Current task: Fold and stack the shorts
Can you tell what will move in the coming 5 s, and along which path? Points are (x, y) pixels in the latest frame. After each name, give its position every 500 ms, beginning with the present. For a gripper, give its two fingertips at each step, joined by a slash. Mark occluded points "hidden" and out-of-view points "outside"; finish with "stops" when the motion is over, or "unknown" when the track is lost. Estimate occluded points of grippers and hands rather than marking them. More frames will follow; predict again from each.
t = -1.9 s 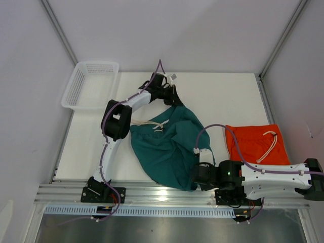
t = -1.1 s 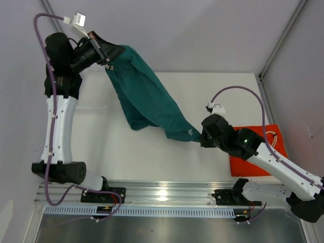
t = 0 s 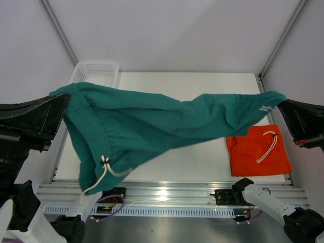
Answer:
green shorts: (147, 126) (148, 124) (157, 81) (148, 156) (160, 153) (162, 135) (164, 111) (164, 106) (164, 106) (164, 107) (167, 108)
robot's left gripper: (69, 85)/(69, 85) (103, 38)/(103, 38) (81, 49)/(81, 49) (38, 119)/(38, 119) (118, 89)/(118, 89) (128, 95)/(128, 95) (116, 70)/(124, 60) (121, 78)/(131, 68) (116, 117)/(128, 108) (114, 128)/(125, 118) (112, 128)/(121, 117)
robot's right gripper: (277, 95)/(277, 95) (224, 59)/(224, 59) (240, 63)/(240, 63) (295, 85)/(295, 85) (211, 88)/(211, 88) (211, 87)/(211, 87) (205, 51)/(214, 58) (205, 88)/(215, 95) (191, 136)/(201, 142) (191, 152)/(196, 157) (194, 149)/(198, 154)

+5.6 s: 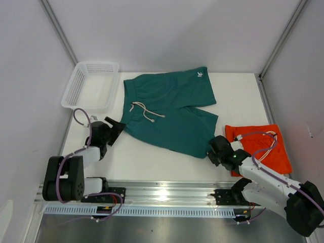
green shorts: (171, 110) (173, 112) (173, 117) (168, 116) (168, 111) (167, 106) (166, 103) (165, 100) (164, 100) (162, 100) (168, 106)
robot's left gripper: (117, 135)/(124, 125) (125, 128)/(126, 126) (127, 131)/(127, 131) (118, 139)/(118, 139) (117, 123)/(117, 123) (115, 112)/(115, 112) (116, 106)/(119, 92) (113, 97)/(121, 83) (113, 114)/(123, 101) (111, 118)/(122, 107) (112, 126)/(125, 115)
robot's right gripper: (208, 154)/(208, 154) (210, 157)/(210, 157) (217, 155)/(217, 155) (223, 135)/(223, 135) (220, 103)/(220, 103) (209, 86)/(209, 86) (199, 75)/(203, 79) (200, 82)/(210, 91) (201, 107)/(212, 116) (199, 104)/(202, 107) (209, 123)/(209, 123)

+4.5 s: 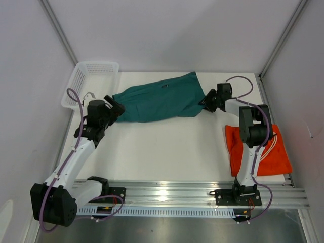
green shorts: (162, 100) (168, 106) (181, 112) (181, 112) (181, 112) (181, 112) (182, 112) (182, 111) (183, 111) (184, 110) (182, 106)
robot's left gripper: (111, 118)/(122, 107) (112, 126)/(124, 115) (121, 124)/(134, 116) (125, 105)/(136, 98) (128, 106)/(138, 100) (128, 105)/(138, 99) (129, 105)/(138, 100) (131, 111)/(139, 106) (135, 108)/(137, 106) (135, 105)/(135, 105) (131, 97)/(131, 97)
robot's right gripper: (199, 104)/(203, 108) (207, 121)/(207, 121) (219, 109)/(230, 118) (223, 87)/(233, 93) (217, 94)/(223, 98) (217, 92)/(219, 94) (218, 92)/(218, 92) (218, 92)/(218, 92) (217, 92)/(217, 92) (217, 91)/(217, 91) (224, 83)/(224, 83)

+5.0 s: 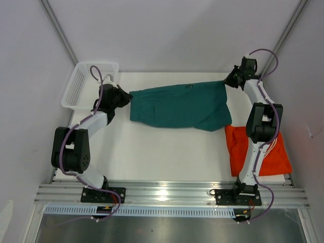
green shorts: (182, 105) (181, 98) (181, 98) (181, 98) (178, 99) (180, 105) (182, 120) (184, 121) (185, 120) stops
robot's left gripper: (131, 96)/(131, 96) (133, 87)/(136, 85) (127, 88)/(136, 83) (132, 103)/(138, 100) (141, 96)/(145, 93) (145, 108)/(149, 105) (139, 131)/(146, 127) (127, 128)/(137, 123) (130, 140)/(139, 134) (135, 132)/(142, 127) (134, 131)/(141, 125)
robot's right gripper: (224, 82)/(224, 82) (219, 79)/(223, 83) (216, 82)/(225, 88) (181, 88)/(181, 88) (167, 102)/(167, 102) (169, 110)/(169, 110) (174, 129)/(174, 129) (159, 130)/(159, 130) (148, 129)/(148, 129) stops

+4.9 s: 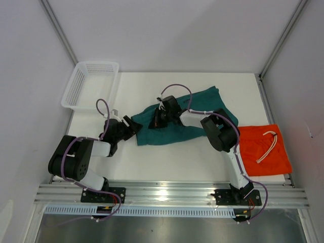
green shorts: (186, 119) (186, 119) (185, 117) (182, 112) (182, 112) (181, 112) (182, 112) (180, 113) (175, 114) (161, 122) (154, 123)
robot's left gripper: (134, 131)/(141, 125) (136, 129)/(143, 125) (138, 130)/(142, 127) (140, 131)/(143, 129) (140, 128)/(145, 126) (143, 128)/(145, 127) (142, 126)/(143, 126) (137, 122)/(138, 122) (134, 121)/(135, 120) (128, 104)/(129, 103) (124, 106)/(125, 106)
robot's right gripper: (149, 128)/(149, 128) (149, 128)/(149, 128) (149, 127)/(149, 127) (149, 127)/(149, 127) (147, 128)/(147, 128) (147, 128)/(147, 128) (151, 128)/(151, 128) (169, 126)/(169, 126) (172, 127)/(172, 127) (141, 142)/(141, 142) (146, 134)/(146, 134)

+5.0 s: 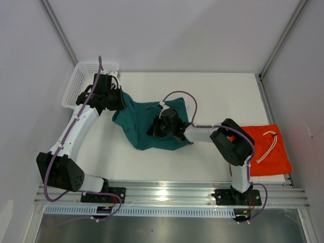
green shorts: (153, 124) (154, 124) (154, 124) (154, 128) (157, 128) (159, 128) stops
robot's left gripper: (124, 106)/(126, 106) (125, 108)/(126, 108) (127, 107)/(128, 107) (143, 109)/(145, 110) (159, 117)/(161, 118) (164, 118)/(165, 119) (165, 116)/(182, 117) (157, 100)/(172, 98) (157, 100)/(171, 101) (164, 98)/(173, 100) (168, 106)/(174, 106)
robot's right gripper: (147, 133)/(147, 133) (175, 118)/(175, 118) (183, 129)/(183, 129) (173, 131)/(173, 131) (179, 128)/(179, 128) (185, 130)/(185, 130) (192, 124)/(192, 124) (185, 120)/(192, 123) (180, 122)/(187, 125) (179, 117)/(185, 121) (178, 113)/(182, 116)

